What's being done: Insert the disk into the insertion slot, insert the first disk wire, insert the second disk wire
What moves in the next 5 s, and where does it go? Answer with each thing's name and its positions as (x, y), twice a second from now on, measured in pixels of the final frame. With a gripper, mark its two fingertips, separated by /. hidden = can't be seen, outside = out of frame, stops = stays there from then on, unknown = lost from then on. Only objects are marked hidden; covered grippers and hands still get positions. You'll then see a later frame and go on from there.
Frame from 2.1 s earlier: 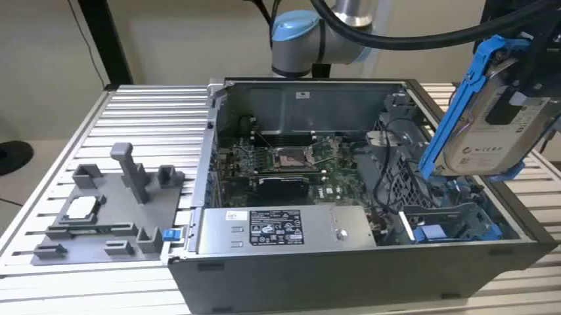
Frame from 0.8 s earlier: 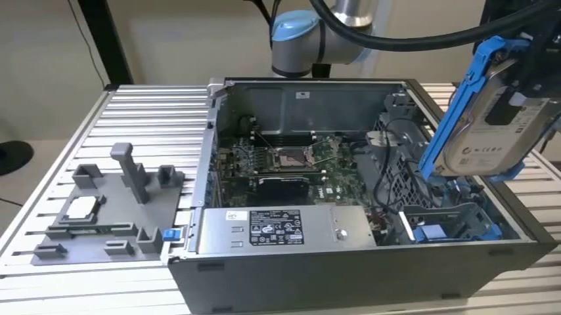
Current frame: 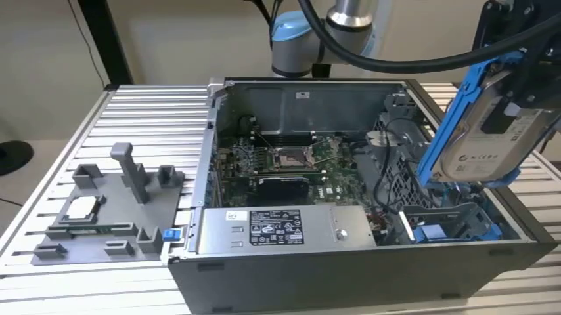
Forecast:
hard disk in blue caddy: (497, 125) (494, 129) (491, 133) (489, 136) (489, 136) (489, 137) (488, 138) (484, 144) (481, 149) (478, 155) (476, 159)
gripper: (484, 121)/(484, 121) (482, 126)/(482, 126) (481, 132)/(481, 132) (481, 134)/(481, 134) (480, 134)/(480, 134) (480, 134)/(480, 134) (478, 136)/(478, 136) (474, 143)/(474, 143) (472, 150)/(472, 150) stops

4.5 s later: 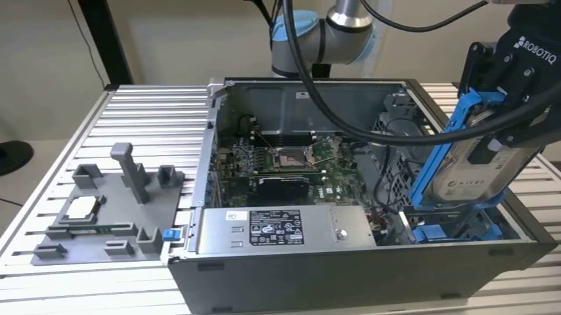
hard disk in blue caddy: (478, 155) (476, 159) (474, 162) (470, 169) (468, 174) (465, 180) (462, 185) (459, 190) (457, 195) (453, 200) (450, 207)
gripper: (471, 151)/(471, 151) (468, 150)/(468, 150) (469, 157)/(469, 157) (467, 164)/(467, 164) (463, 169)/(463, 169) (461, 174)/(461, 174) (457, 180)/(457, 180) (454, 185)/(454, 185) (451, 189)/(451, 189) (447, 194)/(447, 194) (447, 195)/(447, 195)

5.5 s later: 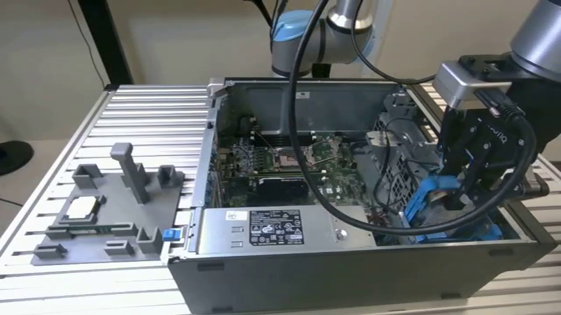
hard disk in blue caddy: (446, 217) (436, 240) stops
gripper: (436, 164)/(471, 218) (436, 164)/(471, 218) (439, 159)/(475, 213) (445, 148)/(484, 202) (448, 144)/(488, 198) (448, 144)/(488, 198) (446, 141)/(486, 195) (444, 141)/(483, 194) (443, 143)/(483, 195) (440, 141)/(479, 194) (438, 140)/(476, 193)

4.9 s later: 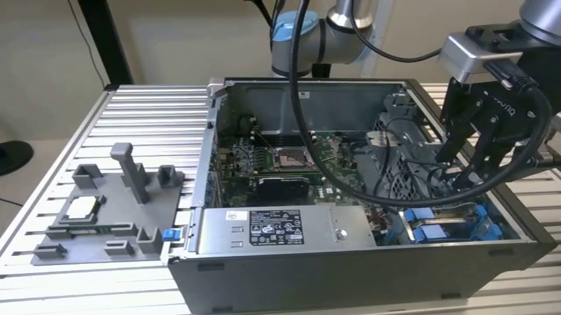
gripper: (439, 140)/(477, 193) (438, 139)/(476, 192) (439, 140)/(478, 193) (438, 142)/(477, 195) (437, 142)/(476, 195) (437, 142)/(476, 195) (449, 171)/(451, 174) (450, 173)/(450, 173) (450, 173)/(450, 173) (452, 173)/(452, 173) (454, 174)/(454, 174)

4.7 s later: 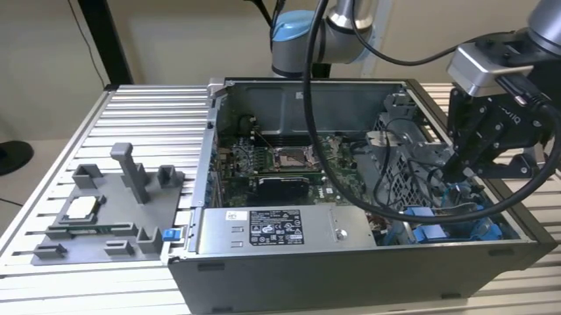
black disk wire: (429, 164) (429, 165) (430, 166) (430, 167) (431, 169) (433, 171) (434, 171) (434, 171) stops
gripper: (453, 174)/(453, 174) (454, 175)/(454, 175) (455, 175)/(455, 175) (455, 175)/(455, 175) (457, 180)/(457, 180) (460, 184)/(460, 184) (462, 186)/(462, 186) (462, 186)/(462, 186) (463, 187)/(463, 187) (465, 189)/(465, 189) (467, 190)/(467, 190)

